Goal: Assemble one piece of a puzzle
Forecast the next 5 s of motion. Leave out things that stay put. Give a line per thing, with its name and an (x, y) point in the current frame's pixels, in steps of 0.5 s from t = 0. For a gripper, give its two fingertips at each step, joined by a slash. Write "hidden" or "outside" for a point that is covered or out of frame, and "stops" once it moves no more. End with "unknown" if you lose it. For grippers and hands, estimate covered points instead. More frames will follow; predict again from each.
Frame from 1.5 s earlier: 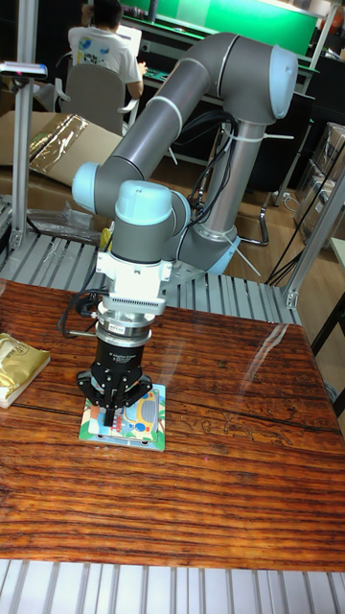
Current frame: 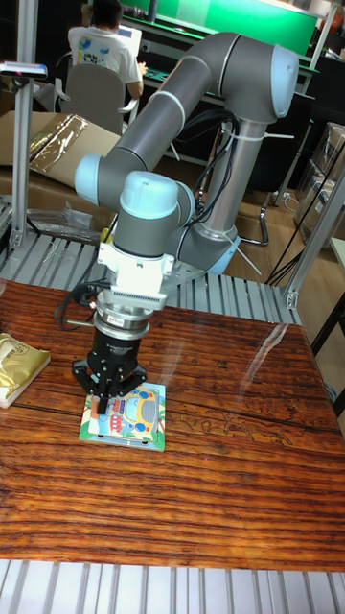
black robot gripper: (99, 413)/(103, 414) (91, 405)/(95, 405) (82, 396)/(86, 397) (80, 395)/(85, 396) (81, 395)/(85, 396) (81, 395)/(85, 397) (79, 395)/(83, 396) (80, 395)/(84, 396) (81, 396)/(86, 397) stops

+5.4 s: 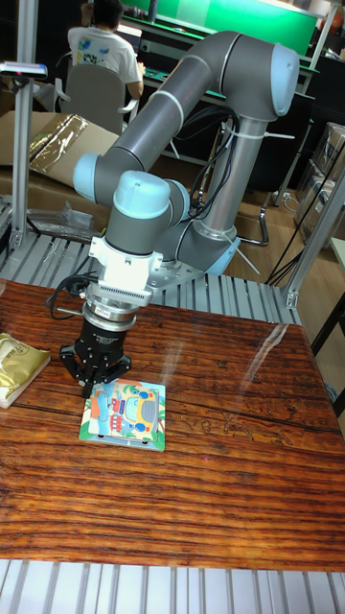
black robot gripper: (84, 397)/(88, 398) (84, 397)/(89, 399) (85, 397)/(90, 399) (87, 397)/(91, 398) (89, 395)/(93, 397) (90, 394)/(94, 395) (94, 393)/(98, 394) (97, 392)/(102, 393) (103, 391)/(107, 392) (108, 393)/(112, 394) (111, 396)/(115, 397)

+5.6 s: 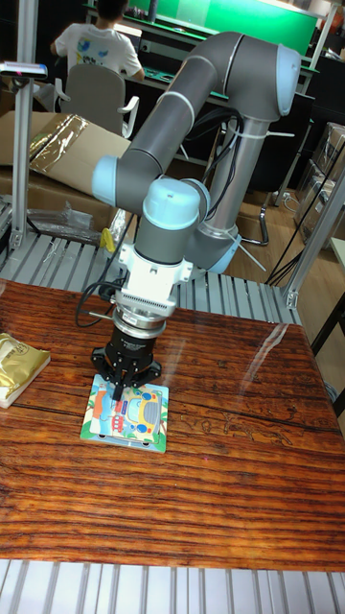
black robot gripper: (114, 399)/(119, 400) (115, 400)/(119, 401) (112, 399)/(116, 400) (107, 395)/(111, 397) (98, 400)/(102, 401) (94, 405)/(98, 406) (93, 409)/(97, 411) (94, 412)/(98, 414) (96, 413)/(101, 414) (96, 409)/(100, 411) (97, 406)/(102, 408)

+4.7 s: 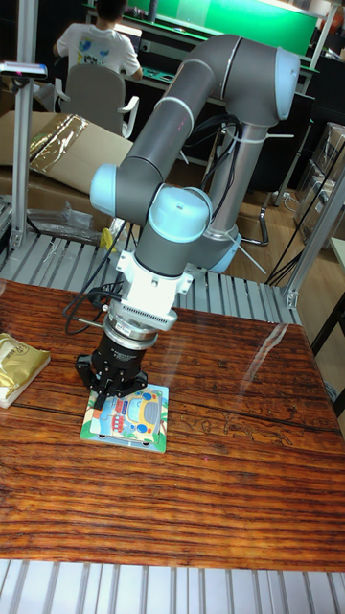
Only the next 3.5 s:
black robot gripper: (95, 408)/(100, 410) (99, 405)/(103, 407) (100, 407)/(105, 408) (102, 410)/(106, 411) (101, 405)/(106, 407) (99, 397)/(104, 398) (97, 388)/(102, 389) (96, 385)/(101, 386)

